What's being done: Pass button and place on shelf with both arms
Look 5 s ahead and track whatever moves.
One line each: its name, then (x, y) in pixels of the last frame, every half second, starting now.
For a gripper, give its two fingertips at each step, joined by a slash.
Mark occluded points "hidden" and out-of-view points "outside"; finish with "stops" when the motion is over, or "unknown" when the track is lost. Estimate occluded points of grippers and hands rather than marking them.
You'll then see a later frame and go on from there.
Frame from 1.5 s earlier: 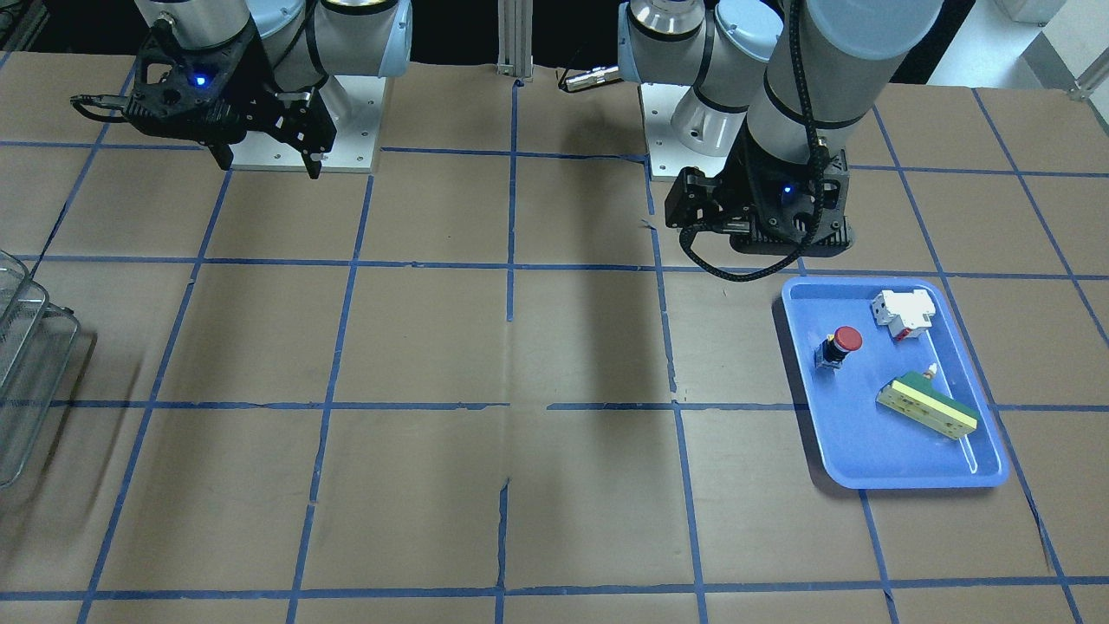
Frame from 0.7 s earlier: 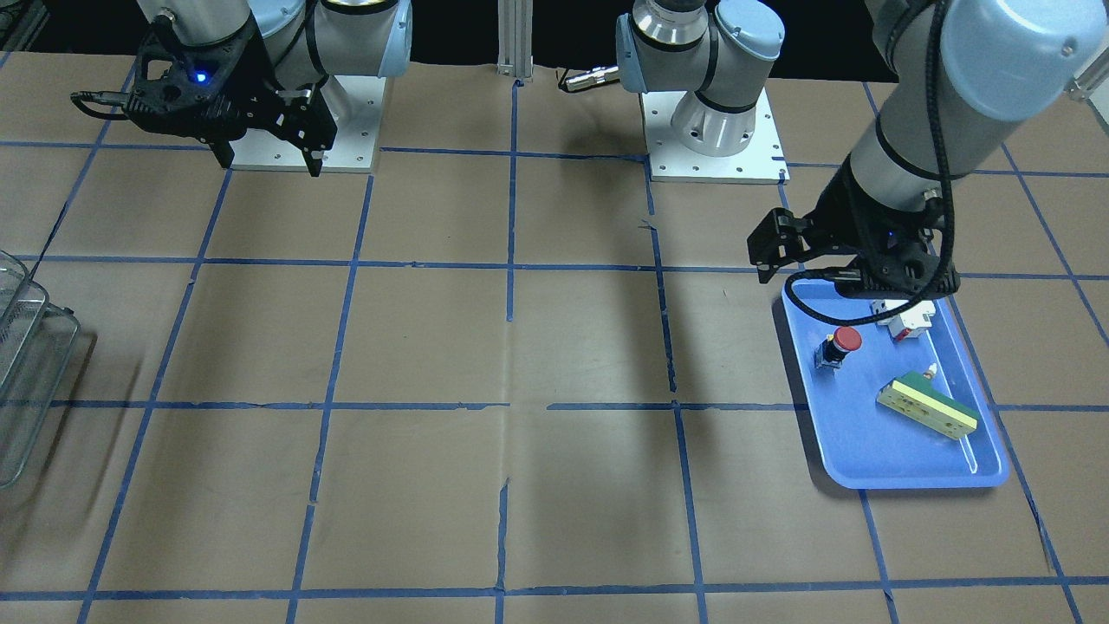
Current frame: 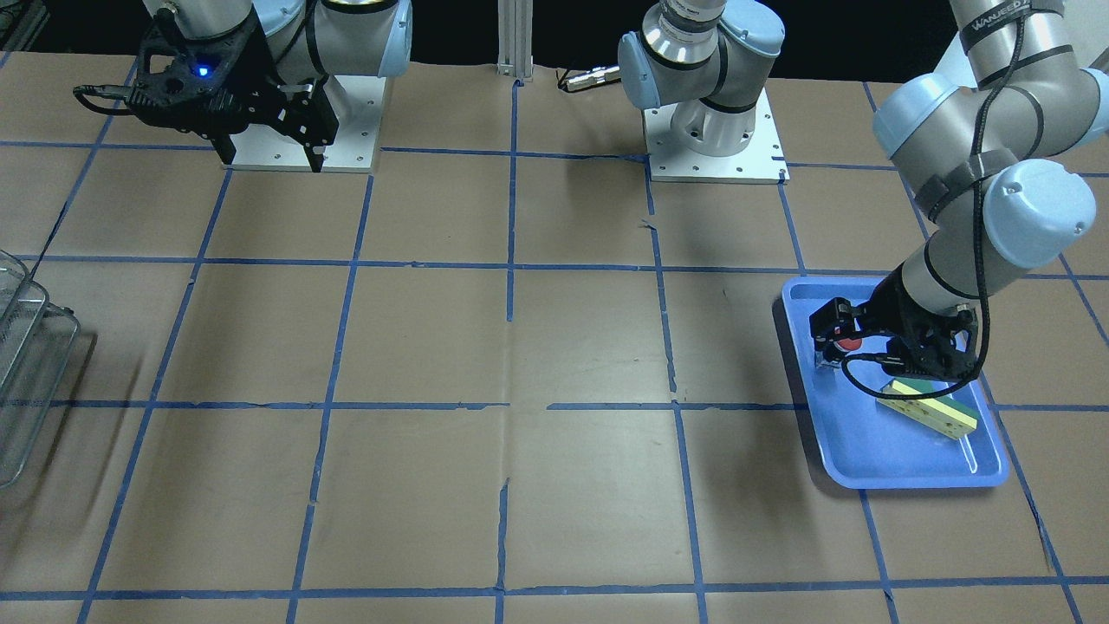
red-capped push button: (837, 347) (837, 347) (837, 347) (837, 347) (846, 357) (780, 348) (699, 335) (616, 320) (507, 281) (427, 248) (393, 227)
robot's left gripper: (883, 351)/(817, 345) (871, 350)/(810, 341) (868, 342)/(812, 335) (859, 349)/(820, 344) (863, 357)/(836, 354) (827, 344)/(801, 338) (726, 333)/(703, 326) (631, 320)/(609, 311) (524, 284)/(501, 270) (436, 243)/(410, 227) (402, 220)/(374, 203)
robot's right gripper: (313, 170)/(233, 162) (314, 170)/(234, 162) (313, 168)/(233, 160) (313, 171)/(233, 162) (314, 171)/(234, 163) (320, 175)/(241, 171) (321, 180)/(244, 201) (307, 174)/(243, 228) (339, 169)/(292, 234) (338, 169)/(295, 240) (310, 181)/(270, 249)

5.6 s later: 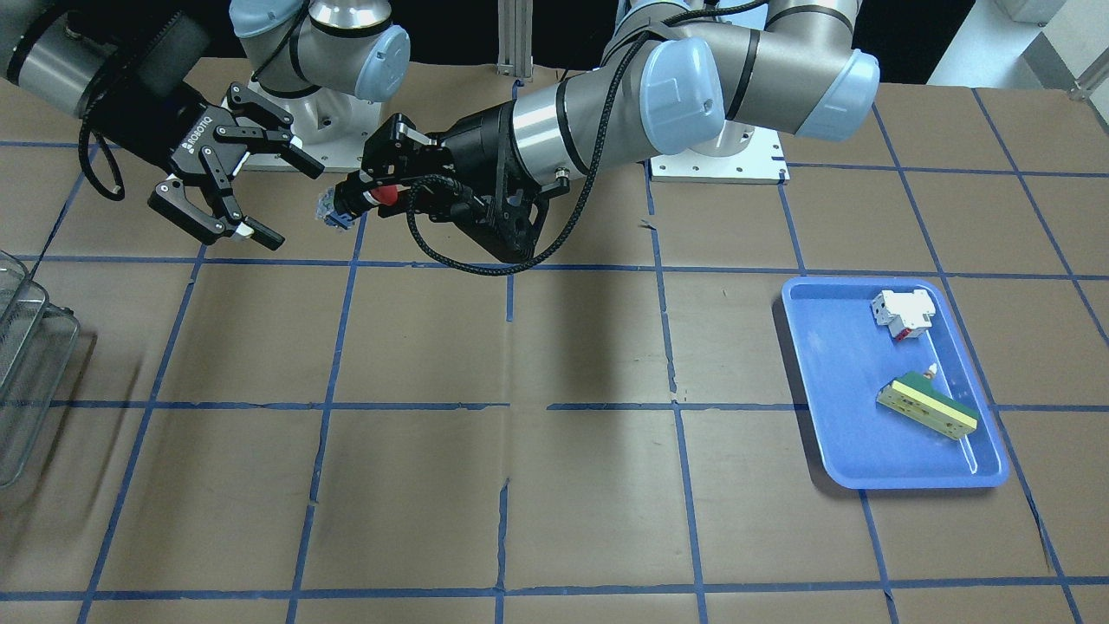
red-capped push button: (355, 203) (335, 187) (328, 182) (324, 177) (321, 173) (314, 174) (290, 186) (177, 252) (64, 319) hidden hidden
robot's left gripper: (375, 207)/(347, 188) (355, 194)/(325, 170) (349, 189)/(319, 165) (345, 185)/(315, 160) (344, 182)/(313, 158) (353, 184)/(307, 149) (415, 200)/(335, 153) (582, 241)/(500, 239) (701, 252)/(622, 270) (725, 251)/(647, 271) (731, 226)/(652, 247)
robot's right gripper: (319, 179)/(282, 245) (326, 173)/(291, 239) (331, 153)/(298, 219) (333, 151)/(300, 216) (333, 174)/(319, 204) (330, 175)/(315, 204) (305, 186)/(289, 215) (195, 236)/(170, 265) (95, 302)/(58, 321) outside outside

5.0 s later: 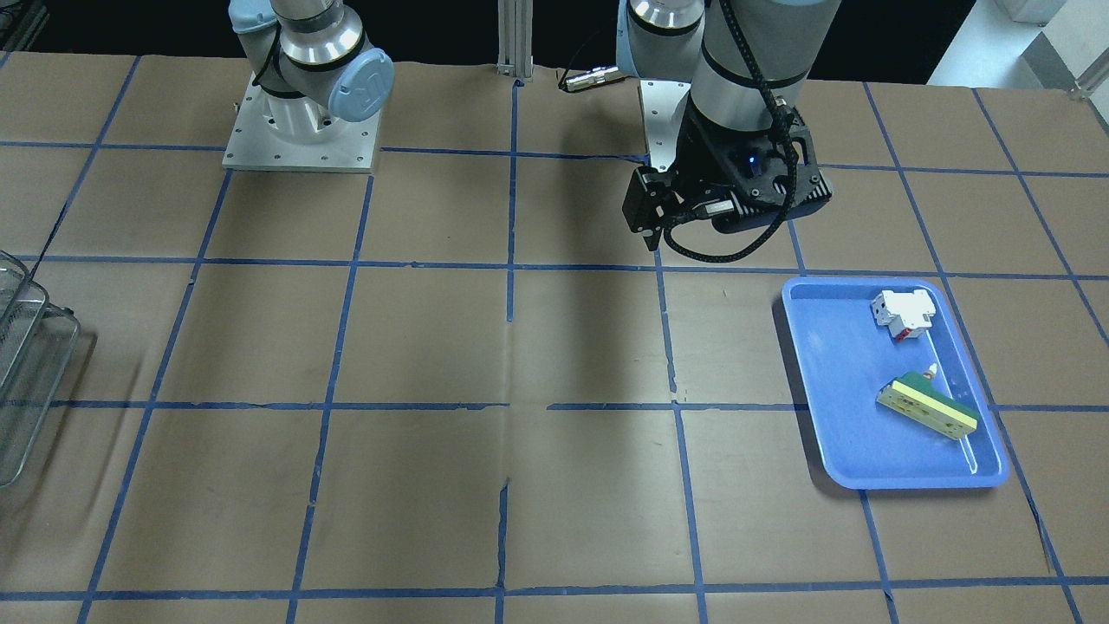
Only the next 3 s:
robot's left gripper: (731, 226)/(652, 247) (736, 202)/(657, 222) (738, 192)/(659, 212) (741, 188)/(662, 208) (743, 181)/(663, 201) (753, 191)/(675, 212) (784, 199)/(702, 214)
robot's right gripper: outside outside outside (24, 231)/outside (193, 196)/(113, 185) (294, 172)/(211, 165) (333, 158)/(249, 155)

